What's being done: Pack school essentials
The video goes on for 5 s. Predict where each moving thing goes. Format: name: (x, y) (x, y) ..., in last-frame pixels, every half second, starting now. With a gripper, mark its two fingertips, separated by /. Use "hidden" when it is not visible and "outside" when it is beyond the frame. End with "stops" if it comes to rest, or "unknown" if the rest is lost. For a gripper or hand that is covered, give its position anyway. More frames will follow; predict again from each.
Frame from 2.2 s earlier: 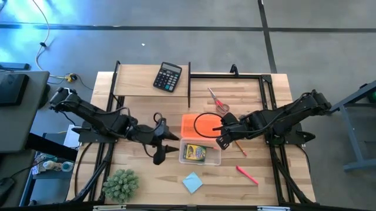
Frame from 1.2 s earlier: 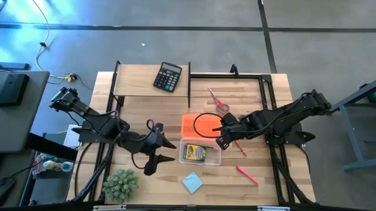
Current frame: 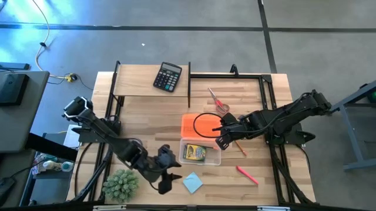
robot's left gripper: (181, 167)/(182, 177) (184, 178)/(181, 188) (187, 184)/(181, 195) (191, 174)/(185, 193) (182, 162)/(180, 180) (169, 156)/(170, 173) (168, 153)/(171, 169) (168, 154)/(172, 170) (169, 153)/(171, 170) (167, 157)/(169, 173) (158, 163)/(159, 180)
robot's right gripper: (221, 135)/(224, 132) (221, 135)/(224, 132) (221, 135)/(224, 132) (221, 135)/(224, 132) (221, 135)/(224, 132) (220, 135)/(223, 133) (220, 135)/(223, 133) (218, 138)/(222, 134) (215, 143)/(225, 132) (215, 143)/(225, 133) (211, 141)/(221, 132)

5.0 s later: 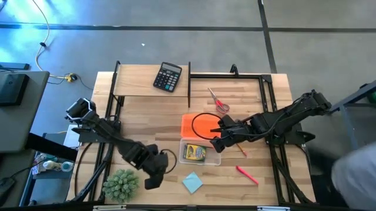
robot's left gripper: (158, 163)/(159, 180) (154, 172)/(156, 190) (150, 171)/(149, 189) (156, 159)/(154, 177) (159, 155)/(158, 171) stops
robot's right gripper: (211, 141)/(221, 132) (197, 142)/(203, 131) (187, 143)/(191, 131) (190, 158)/(194, 140) (200, 185)/(198, 165) (194, 192)/(190, 174) (195, 193)/(188, 178) (195, 191)/(188, 176) (197, 191)/(189, 177) (198, 190)/(191, 177) (196, 191)/(192, 178)

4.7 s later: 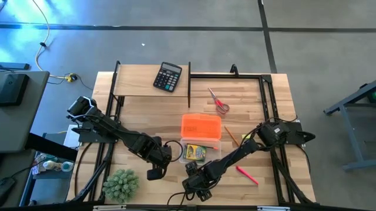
blue sticky note pad: hidden hidden hidden hidden (198, 179) (199, 167) (201, 158) (202, 152) (216, 142) (213, 147) (211, 151)
robot's right gripper: (197, 190)/(192, 178) (195, 192)/(192, 179) (196, 193)/(196, 179) (195, 192)/(199, 179) (190, 188)/(197, 177) (193, 175)/(203, 164) (199, 160)/(207, 148) (201, 156)/(204, 143) (217, 145)/(219, 132) (211, 153)/(215, 141) (208, 159)/(211, 146)

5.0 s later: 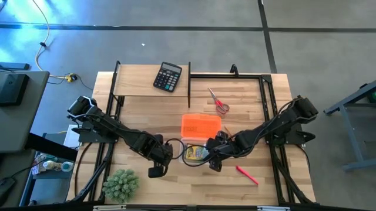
robot's right gripper: (208, 159)/(211, 146) (208, 160)/(211, 147) (209, 159)/(211, 147) (209, 159)/(212, 147) (208, 158)/(211, 146) (208, 159)/(211, 147) (208, 160)/(211, 148) (207, 160)/(210, 146) (207, 160)/(211, 145) (206, 156)/(211, 142) (207, 146)/(215, 135)

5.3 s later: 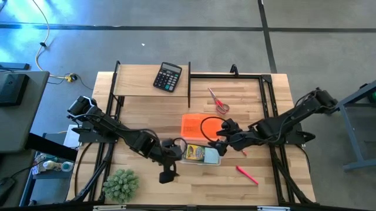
orange pencil: (236, 141) (236, 141) (236, 141) (236, 141) (236, 141) (236, 141) (236, 141) (235, 141) (234, 143) (231, 142) (222, 133)
robot's left gripper: (178, 159)/(178, 176) (184, 162)/(182, 179) (185, 160)/(184, 177) stops
robot's right gripper: (209, 143)/(216, 134) (221, 141)/(230, 132) (232, 149)/(242, 139) (239, 154)/(250, 146) (240, 156)/(251, 150) (241, 156)/(249, 151) (243, 156)/(247, 154) (245, 156)/(245, 155) (242, 157)/(243, 157) (239, 154)/(239, 154) (226, 147)/(227, 147)

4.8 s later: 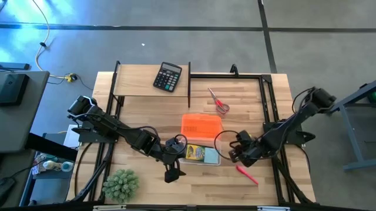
orange pencil: (229, 139) (211, 125) (207, 133) (203, 144) stops
robot's left gripper: (184, 158)/(185, 175) (183, 156)/(185, 172) (173, 150)/(178, 165) (168, 149)/(175, 163) (168, 149)/(175, 163) (168, 149)/(175, 163) (169, 148)/(175, 162) (165, 143)/(169, 158) (170, 130)/(171, 146) (178, 132)/(176, 148) (178, 130)/(178, 146)
robot's right gripper: (233, 150)/(234, 150) (221, 138)/(221, 137) (217, 140)/(217, 140) (217, 148)/(217, 147) (217, 148)/(217, 147) (218, 149)/(218, 146) (216, 150)/(218, 143) (214, 138)/(217, 132) (222, 111)/(227, 107) (228, 97)/(235, 93) (224, 101)/(230, 96)

